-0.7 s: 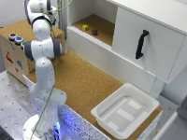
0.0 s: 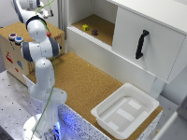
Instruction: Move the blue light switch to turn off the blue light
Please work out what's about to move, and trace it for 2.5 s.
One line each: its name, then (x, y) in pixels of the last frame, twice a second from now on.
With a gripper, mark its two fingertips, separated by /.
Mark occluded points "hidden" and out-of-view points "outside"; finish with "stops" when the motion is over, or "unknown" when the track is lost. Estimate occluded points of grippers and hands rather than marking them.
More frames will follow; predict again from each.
gripper: (39, 22)/(29, 24) (28, 25)/(17, 27) (21, 28)/(14, 30) (19, 33)/(19, 33) (21, 31)/(21, 31) (27, 22)/(26, 22)

